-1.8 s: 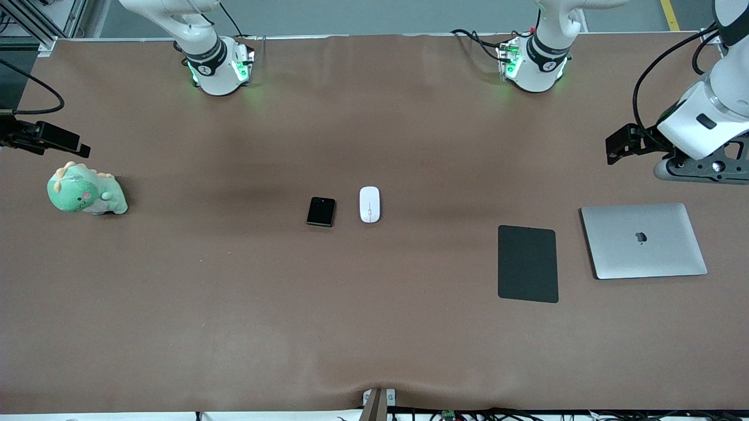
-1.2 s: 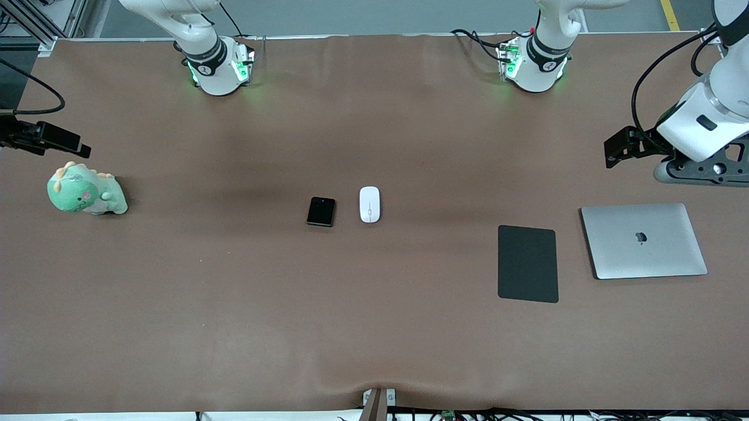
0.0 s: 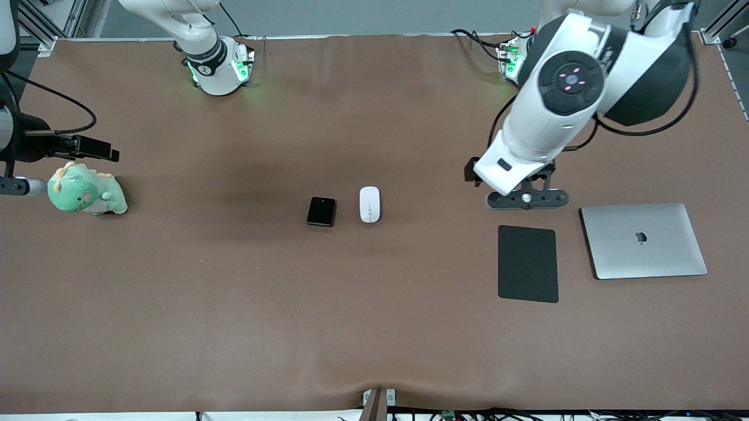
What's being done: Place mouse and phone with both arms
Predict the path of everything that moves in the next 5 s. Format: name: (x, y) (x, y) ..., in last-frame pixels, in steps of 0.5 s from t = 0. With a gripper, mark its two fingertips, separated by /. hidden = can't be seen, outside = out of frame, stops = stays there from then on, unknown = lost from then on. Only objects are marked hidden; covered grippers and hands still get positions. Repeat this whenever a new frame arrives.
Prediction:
white computer mouse: (370, 205) (370, 205) (370, 205) hidden hidden hidden hidden hidden hidden hidden (396, 229)
robot's left gripper: (479, 182)/(523, 181) (438, 189)/(479, 187) (405, 197)/(443, 195) (372, 206)/(406, 203) (366, 206)/(398, 204) (362, 206)/(393, 205) (357, 207)/(387, 205) (355, 208)/(384, 206) (358, 208)/(377, 206) (358, 222)/(378, 220) (379, 229)/(401, 225)
robot's right gripper: (78, 156)/(118, 157) (95, 158)/(135, 157) (107, 160)/(145, 158) (113, 163)/(150, 161) (139, 175)/(174, 174) (155, 182)/(189, 182) (167, 184)/(200, 185) (190, 186)/(222, 188) (211, 186)/(243, 189) (246, 193)/(277, 197) (279, 207)/(308, 215)

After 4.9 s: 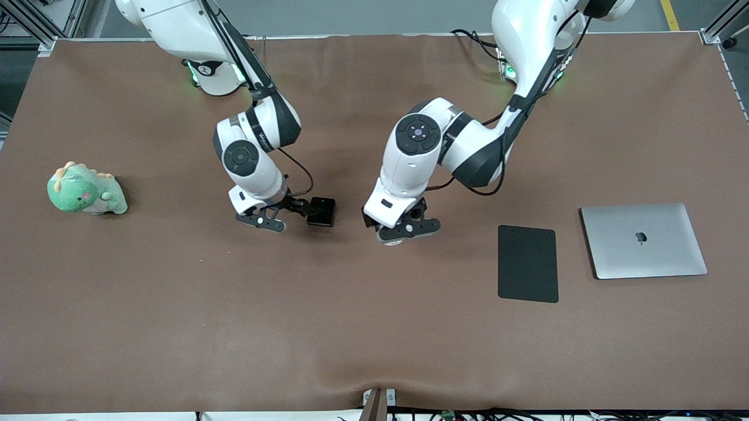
white computer mouse: (391, 228) (436, 232) (475, 236) (511, 242) (537, 247) (538, 257) (538, 265) (536, 269) (529, 271) stops
small black phone: (321, 212) (321, 212) (321, 212) (321, 212) (321, 212) (311, 214) (280, 211) (240, 206) (207, 203) (197, 203) (187, 203)
robot's left gripper: (377, 228)/(399, 224) (419, 241)/(441, 236) (470, 246)/(494, 242) (506, 252)/(530, 249) (529, 254)/(553, 252) (527, 265)/(550, 264) (535, 270)/(558, 272) (524, 273)/(544, 275) (516, 272)/(539, 274) (522, 275)/(555, 279) (569, 250)/(611, 254)
robot's right gripper: (275, 206)/(304, 213) (297, 213)/(326, 221) (303, 213)/(332, 219) (305, 213)/(334, 216) (306, 212)/(335, 215) (304, 211)/(328, 216) (264, 215)/(289, 220) (227, 203)/(252, 207) (187, 205)/(212, 207) (168, 207)/(192, 208) (168, 205)/(191, 206)

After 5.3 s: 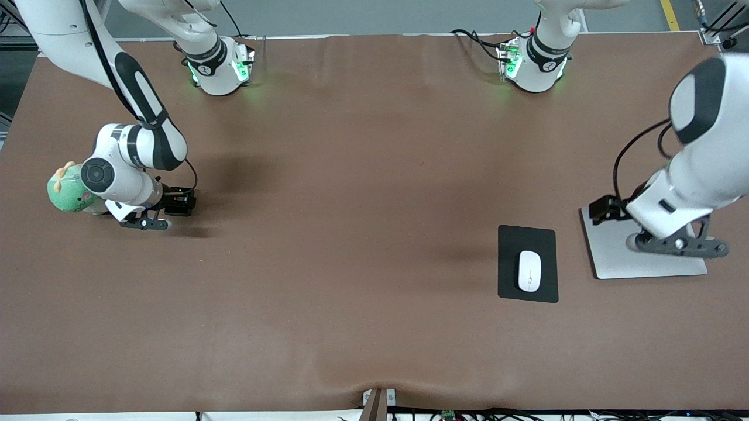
robot's left gripper: (594, 223)/(641, 228) (608, 176)/(659, 180) (623, 149)/(676, 152) (630, 140)/(682, 142) (627, 135)/(679, 136) (630, 120)/(683, 122) (625, 124)/(678, 127) (609, 128)/(660, 131) (604, 128)/(655, 132) (609, 138)/(660, 141) (612, 140)/(663, 143)
robot's right gripper: (168, 204)/(191, 205) (165, 205)/(194, 205) (161, 212)/(192, 211) (149, 206)/(184, 203) (124, 199)/(164, 195) (84, 197)/(130, 193) (50, 191)/(100, 188) (6, 140)/(60, 139) outside/(45, 110) (10, 106)/(59, 106) (20, 111)/(68, 109)

